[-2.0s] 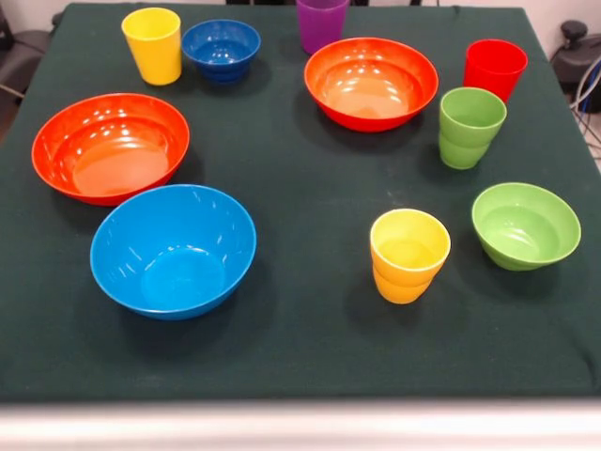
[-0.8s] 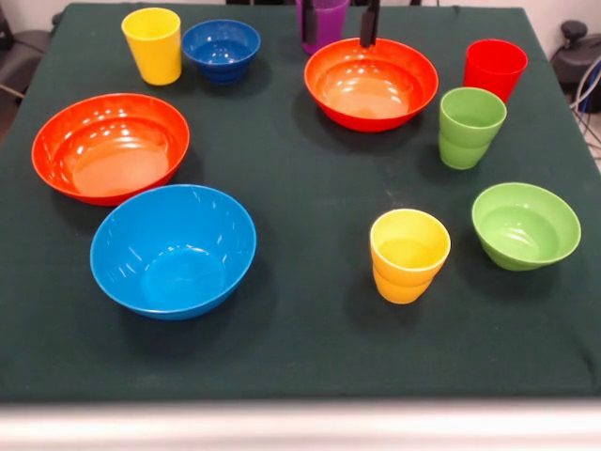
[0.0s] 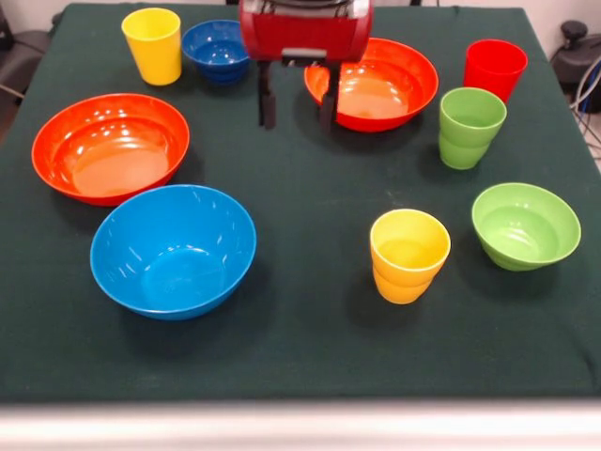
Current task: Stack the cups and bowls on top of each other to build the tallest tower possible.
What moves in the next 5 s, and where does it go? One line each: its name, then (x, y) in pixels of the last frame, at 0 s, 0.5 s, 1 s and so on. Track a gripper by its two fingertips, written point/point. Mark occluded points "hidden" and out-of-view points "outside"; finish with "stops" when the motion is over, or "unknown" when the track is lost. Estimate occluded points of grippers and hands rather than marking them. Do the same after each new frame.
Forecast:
gripper: (326, 131)/(282, 129) (295, 186)/(249, 183) (317, 201)/(270, 199) (373, 199)/(326, 199) (397, 197)/(350, 197) (380, 204)/(335, 202) (382, 214)/(339, 212) (422, 229)/(377, 226) (427, 230)/(380, 225) (413, 236)/(367, 231) (407, 234)/(364, 229)

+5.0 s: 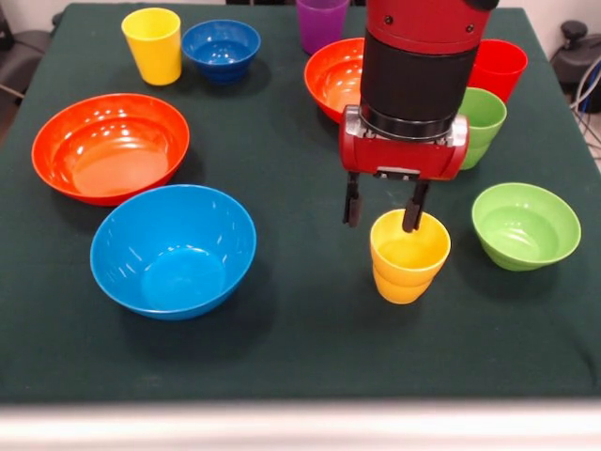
ribbed yellow cup: (408, 254) (408, 254) (408, 254) (412, 252) (410, 248) (373, 232) (334, 209) (322, 185) (324, 149) (314, 123) (290, 114)
gripper: (407, 234)/(364, 229) (401, 234)/(360, 229) (396, 258)/(357, 253) (385, 266)/(373, 265) (377, 262)/(377, 262) (338, 243)/(338, 243) (307, 218)/(307, 218) (300, 191)/(300, 191) (305, 157)/(305, 157) (293, 130)/(293, 130) (269, 126)/(269, 126)

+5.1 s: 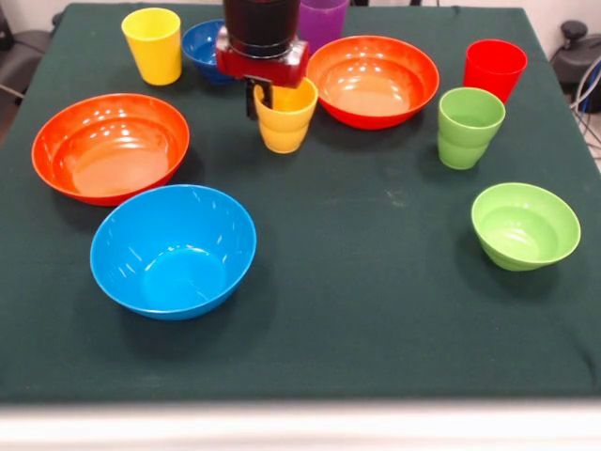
ribbed yellow cup: (285, 112) (273, 111) (268, 111) stops
gripper: (261, 126)/(261, 126) (257, 134)/(226, 128) (255, 127)/(225, 121) (261, 99)/(230, 93) (268, 85)/(236, 79) (272, 97)/(238, 91) (297, 104)/(258, 98) (320, 129)/(276, 124) (332, 181)/(286, 176) (330, 213)/(287, 208) (315, 228)/(273, 224)

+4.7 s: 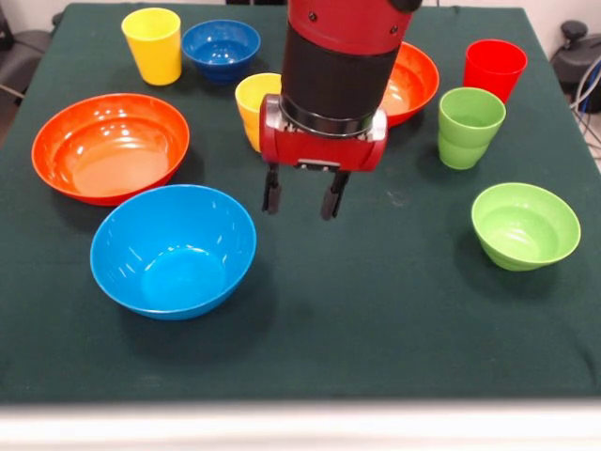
large light blue bowl: (174, 252) (174, 252) (174, 252) (174, 252) (171, 252) (162, 251) (150, 256) (162, 258) (208, 249) (226, 252) (251, 258)
gripper: (324, 222)/(282, 218) (307, 236)/(263, 231) (286, 252)/(240, 246) (276, 259)/(230, 253) (259, 268)/(217, 262) (251, 283)/(219, 279) (224, 280)/(223, 280) (240, 273)/(240, 273) (289, 256)/(289, 256) (306, 264)/(306, 264) (325, 267)/(325, 267)

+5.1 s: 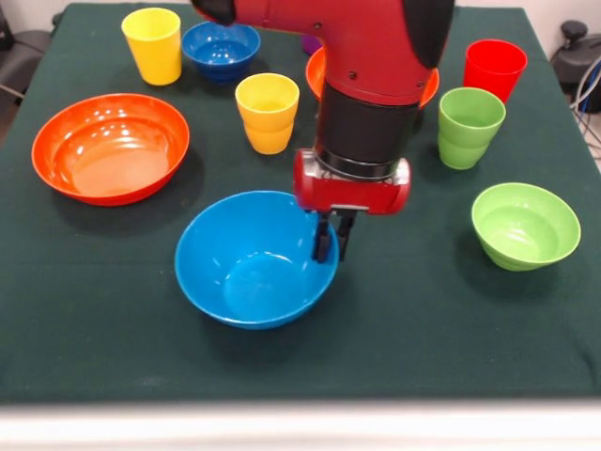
large light blue bowl: (257, 259) (285, 256) (301, 253) (323, 237) (336, 244) (337, 249) stops
gripper: (327, 266)/(327, 266) (358, 262)/(358, 262) (384, 261)/(360, 259) (398, 265)/(361, 261) (409, 252)/(372, 248) (419, 236)/(381, 230) (427, 219)/(387, 214) (396, 208)/(356, 201) (332, 196)/(293, 187) (275, 172)/(240, 161) (239, 156)/(206, 145)

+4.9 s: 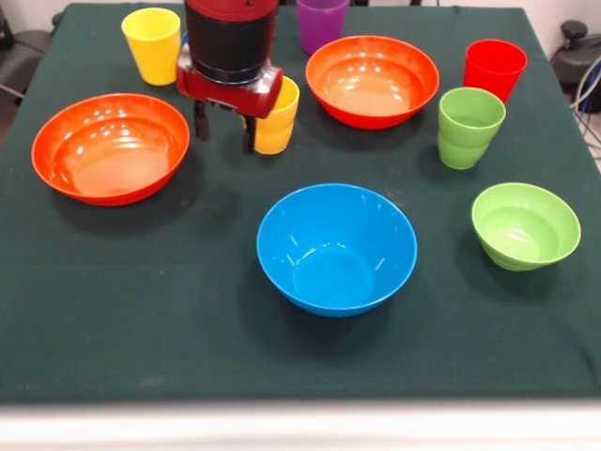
shallow orange bowl: (111, 149) (105, 149) (86, 142) (69, 135) (56, 134) (58, 139) (79, 149) (115, 161) (161, 166) (187, 164) (177, 166)
gripper: (244, 157)/(211, 147) (197, 156)/(165, 145) (165, 158)/(135, 147) (160, 164)/(130, 154) (130, 166)/(125, 164) (132, 168)/(127, 166) (152, 174)/(146, 173) (186, 182)/(181, 180) (232, 177)/(232, 177) (262, 174)/(262, 174) (253, 180)/(253, 180)

